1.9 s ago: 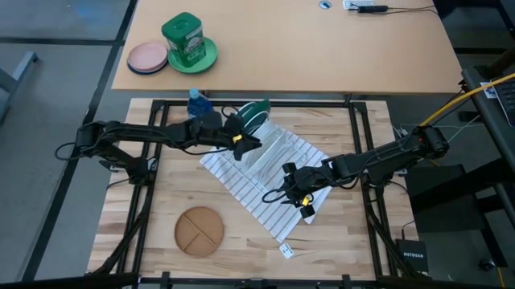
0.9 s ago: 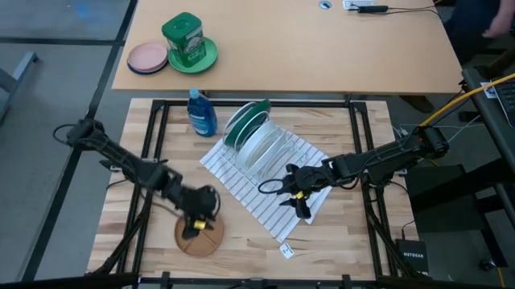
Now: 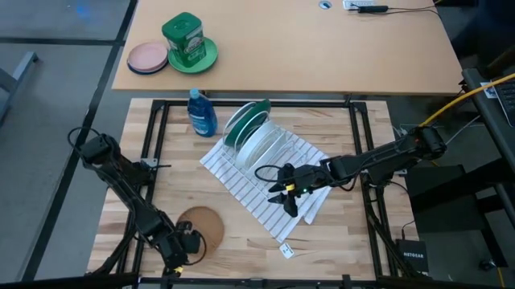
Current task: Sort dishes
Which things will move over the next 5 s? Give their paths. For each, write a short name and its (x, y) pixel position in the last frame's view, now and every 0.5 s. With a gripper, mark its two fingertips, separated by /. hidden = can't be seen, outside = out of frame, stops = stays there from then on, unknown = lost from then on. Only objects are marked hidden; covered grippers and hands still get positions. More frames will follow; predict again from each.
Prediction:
brown divided plate: (199, 231) (199, 231) (199, 231) (200, 231) (215, 238) (242, 233) (271, 202) (277, 169) (281, 155) (280, 162) (276, 168)
robot's left gripper: (190, 254)/(188, 261) (192, 252)/(189, 260) (192, 250)/(189, 257) (191, 253)/(190, 254) (199, 262)/(199, 262) (231, 262)/(231, 262) (260, 221)/(260, 221) (272, 173)/(272, 173) (277, 165)/(277, 165) (280, 169)/(280, 170) (280, 167)/(280, 171)
robot's right gripper: (269, 201)/(269, 192) (258, 210)/(259, 200) (261, 220)/(262, 210) (261, 228)/(261, 218) (259, 232)/(257, 220) (270, 242)/(266, 229) (295, 222)/(296, 208) (299, 221)/(301, 207) stops

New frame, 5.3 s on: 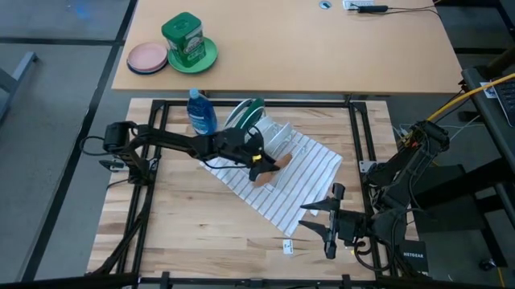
brown divided plate: (273, 170) (273, 168) (274, 164) (279, 160) (283, 160) stops
robot's left gripper: (279, 165)/(279, 168) (279, 158)/(280, 161) (279, 154)/(281, 160) (278, 153)/(281, 160) (278, 152)/(280, 164) (260, 157)/(260, 171) (203, 143)/(204, 157) (196, 149)/(197, 161) (199, 155)/(200, 167) stops
robot's right gripper: (299, 222)/(301, 208) (299, 222)/(301, 208) (299, 221)/(301, 208) (299, 221)/(301, 207) (295, 218)/(297, 204) (296, 209)/(298, 195) (314, 189)/(315, 177) (324, 177)/(325, 167) (324, 180)/(324, 171) (320, 193)/(319, 183) (322, 204)/(319, 194)

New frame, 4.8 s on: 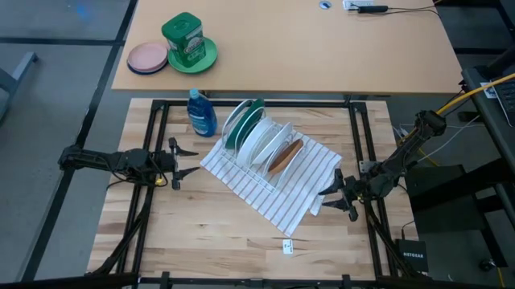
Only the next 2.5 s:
robot's right gripper: (322, 204)/(319, 194) (321, 203)/(319, 193) (323, 202)/(320, 192) (319, 185)/(318, 176) (320, 171)/(320, 163) (321, 170)/(321, 161)

